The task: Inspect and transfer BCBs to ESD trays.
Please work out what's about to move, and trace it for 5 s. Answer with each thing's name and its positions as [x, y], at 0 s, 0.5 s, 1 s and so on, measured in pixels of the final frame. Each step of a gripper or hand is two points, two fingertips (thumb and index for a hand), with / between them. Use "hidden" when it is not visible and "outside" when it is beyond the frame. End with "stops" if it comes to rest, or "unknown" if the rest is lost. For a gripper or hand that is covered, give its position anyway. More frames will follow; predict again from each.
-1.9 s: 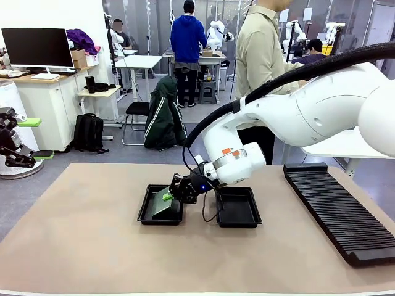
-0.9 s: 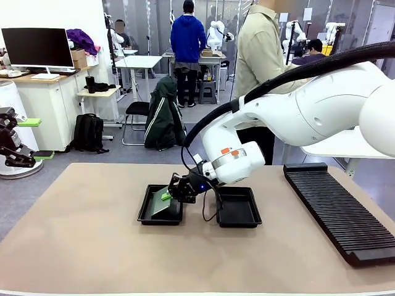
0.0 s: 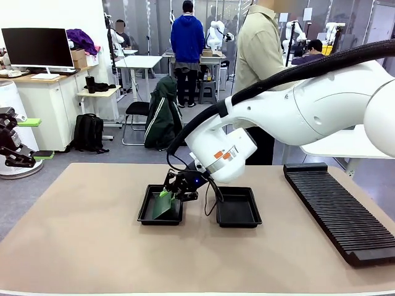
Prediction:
robot's left gripper: [40, 125]/[52, 154] [40, 125]/[52, 154] [40, 125]/[52, 154] [40, 125]/[52, 154] [40, 125]/[52, 154] [40, 125]/[52, 154] [40, 125]/[52, 154] [40, 125]/[52, 154] [40, 125]/[52, 154] [68, 129]/[72, 156] [99, 134]/[91, 156]
robot's right gripper: [168, 200]/[161, 193] [174, 200]/[161, 191] [182, 199]/[165, 190] [186, 194]/[164, 185] [197, 190]/[171, 182] [200, 188]/[174, 182] [200, 188]/[174, 182] [200, 188]/[174, 182] [200, 188]/[174, 182] [201, 182]/[174, 176] [211, 173]/[183, 164]

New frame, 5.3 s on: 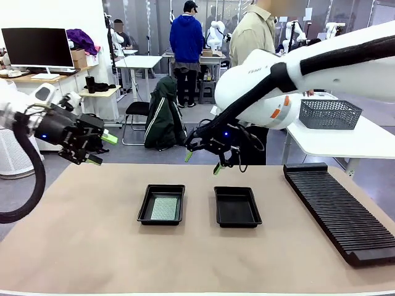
robot's left gripper: [116, 143]/[103, 161] [136, 159]/[115, 170] [147, 173]/[123, 179] [154, 180]/[129, 184] [156, 189]/[131, 191] [158, 198]/[133, 198] [158, 201]/[133, 200] [155, 203]/[135, 202] [152, 203]/[138, 202] [150, 204]/[141, 204] [146, 204]/[144, 204]
robot's right gripper: [214, 172]/[188, 159] [220, 171]/[196, 155] [226, 174]/[203, 157] stops

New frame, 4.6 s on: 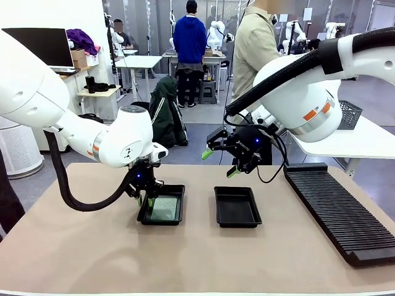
green circuit board: [164, 208] [163, 208] [162, 208] [162, 208] [162, 208] [163, 208] [147, 207] [122, 203] [105, 205] [87, 206] [73, 208]
black ESD tray: [162, 205] [161, 205] [160, 205] [160, 205] [160, 205] [160, 204] [143, 202] [117, 198] [99, 200] [81, 202] [66, 204]
robot's left gripper: [149, 204]/[142, 204] [145, 204]/[145, 204] [146, 203]/[145, 203] [146, 204]/[145, 203] [146, 204]/[145, 203] [146, 202]/[145, 202] [129, 198]/[128, 198] [100, 195]/[99, 195] [70, 196]/[69, 196] [54, 199]/[53, 200] [52, 203]/[52, 203]

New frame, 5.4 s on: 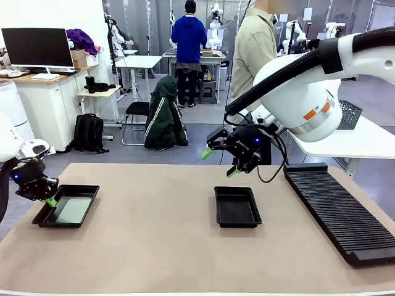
green circuit board: hidden hidden hidden hidden hidden hidden hidden hidden hidden [339, 173] [336, 192]
hand on the left: outside outside outside outside outside outside outside outside [245, 111]/[243, 116] [234, 124]/[229, 128] [227, 130]/[223, 134]
hand on the right: outside outside outside outside outside outside outside outside outside [340, 161]/[344, 165] [337, 182]/[340, 186]
robot's left gripper: [55, 205]/[51, 206] [59, 204]/[48, 207] [64, 200]/[41, 205] stops

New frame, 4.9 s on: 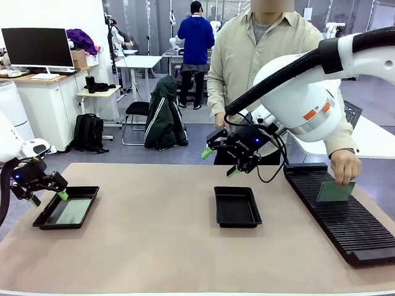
hand on the left: [228, 129]/[223, 134] [223, 130]/[219, 134] [222, 139]/[218, 142] [228, 141]/[225, 145] [230, 150]/[226, 154] [234, 156]/[231, 160] [251, 144]/[247, 147] [260, 139]/[257, 142] [266, 143]/[262, 146] [271, 147]/[267, 150] [273, 148]/[269, 152]
hand on the right: [337, 181]/[339, 185] [337, 186]/[341, 191] [336, 145]/[344, 149] outside outside [267, 125]/[270, 129] outside outside outside outside outside
robot's right gripper: [227, 174]/[204, 157] [227, 174]/[204, 157] [227, 174]/[204, 157] [227, 174]/[204, 157] [239, 161]/[214, 146] [286, 127]/[258, 119] [331, 106]/[307, 105] [366, 97]/[354, 103] [382, 89]/[387, 104] [385, 87]/outside [385, 87]/outside

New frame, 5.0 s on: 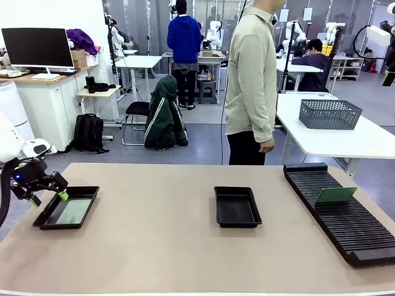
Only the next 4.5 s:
hand on the left: [273, 148]/[269, 152] [274, 148]/[268, 154] [274, 150]/[269, 155] [273, 152]/[270, 156] [277, 150]/[273, 154] [280, 148]/[275, 152] [280, 146]/[276, 150] [279, 146]/[274, 150] [275, 148]/[270, 152] [272, 155]/[266, 160]
robot's right gripper: [385, 87]/outside [385, 87]/outside [377, 103]/outside [364, 130]/[381, 147] [351, 149]/[366, 167] [340, 161]/[354, 181] [335, 170]/[348, 190] [334, 176]/[345, 196] [333, 180]/[344, 200] [332, 180]/[343, 200]

